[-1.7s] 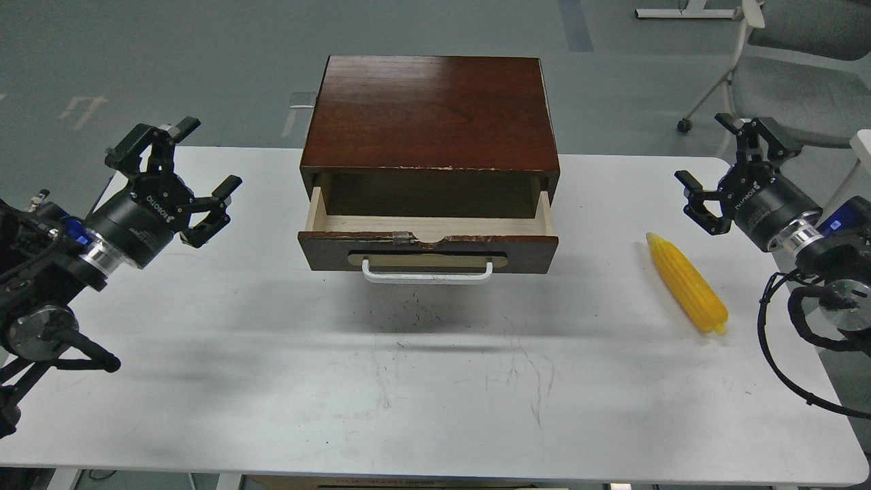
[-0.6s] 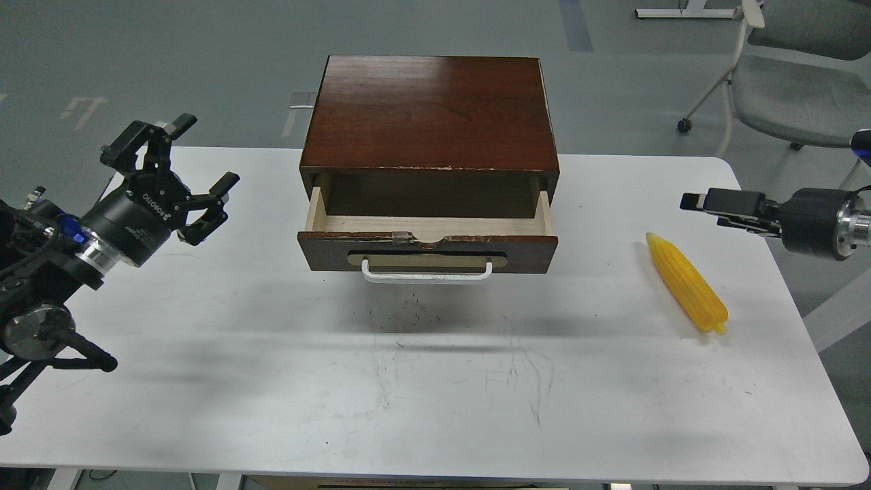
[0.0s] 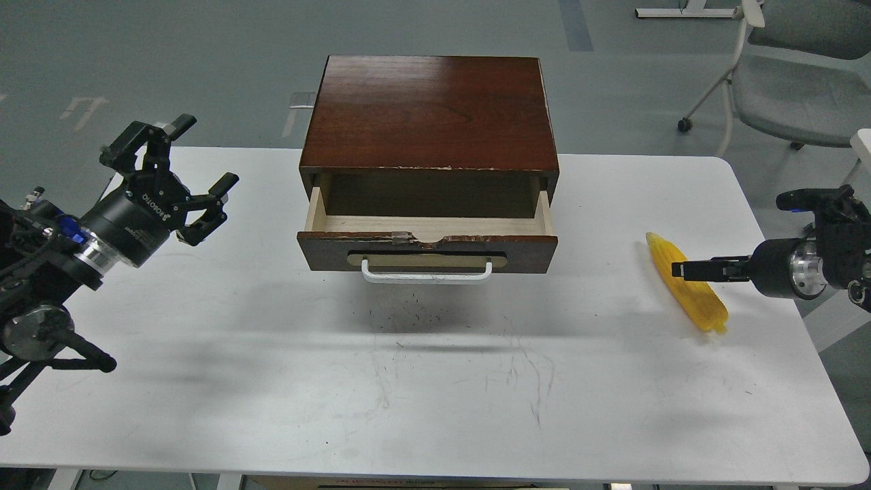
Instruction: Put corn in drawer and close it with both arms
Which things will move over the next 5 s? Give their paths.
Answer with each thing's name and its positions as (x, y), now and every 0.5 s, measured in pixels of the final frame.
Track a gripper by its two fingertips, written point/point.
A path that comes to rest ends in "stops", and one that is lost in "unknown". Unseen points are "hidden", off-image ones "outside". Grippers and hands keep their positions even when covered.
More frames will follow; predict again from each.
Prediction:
yellow corn cob: (687, 283) (682, 264) (623, 198) (505, 90) (423, 161) (420, 190) (431, 206) (444, 212) (444, 221) stops
robot's left gripper: (182, 112)/(226, 165) (182, 113)/(226, 166) (177, 111)/(221, 164) (171, 107)/(216, 161) (163, 105)/(209, 159) (160, 104)/(206, 158) (160, 104)/(205, 158) (160, 104)/(206, 158) (168, 105)/(214, 159) (167, 99)/(208, 153) (398, 122)/(385, 123)
robot's right gripper: (675, 270)/(717, 268) (684, 289)/(687, 289) (664, 162)/(667, 162) (506, 103)/(509, 101) (442, 170)/(444, 165) (437, 211)/(443, 184) (431, 221)/(442, 175) (420, 96)/(459, 57) (621, 23)/(623, 71) (678, 102)/(653, 153) (678, 108)/(653, 159)

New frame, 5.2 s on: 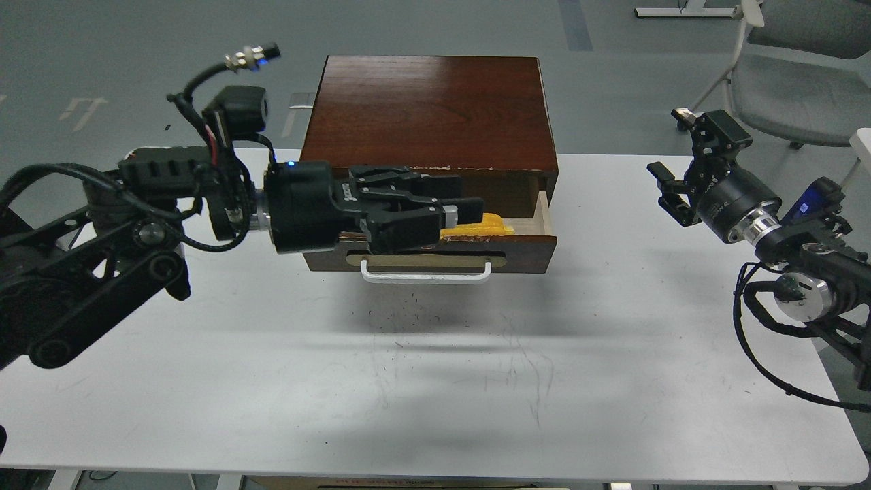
yellow corn cob: (445, 227) (445, 227) (445, 227) (444, 226) (442, 220) (441, 209) (441, 205) (439, 195) hidden hidden hidden
wooden drawer with white handle: (427, 231) (427, 231) (427, 231) (427, 230) (426, 224) (426, 213) (426, 205) (426, 195) (427, 186) (427, 177) (427, 176)
robot's left gripper: (479, 197)/(479, 197) (482, 323)/(482, 323) (438, 290)/(438, 290) (424, 286)/(424, 286) (416, 273)/(416, 273) (405, 260)/(405, 260) (403, 252)/(403, 252) (401, 240)/(401, 240) (397, 232)/(397, 232) (393, 220)/(393, 220) (392, 221)/(392, 221)
robot's right gripper: (677, 112)/(653, 162) (675, 120)/(652, 170) (675, 120)/(651, 170) (675, 120)/(652, 170) (674, 125)/(651, 175) (675, 128)/(653, 177) (676, 130)/(654, 179) (678, 133)/(655, 181) stops

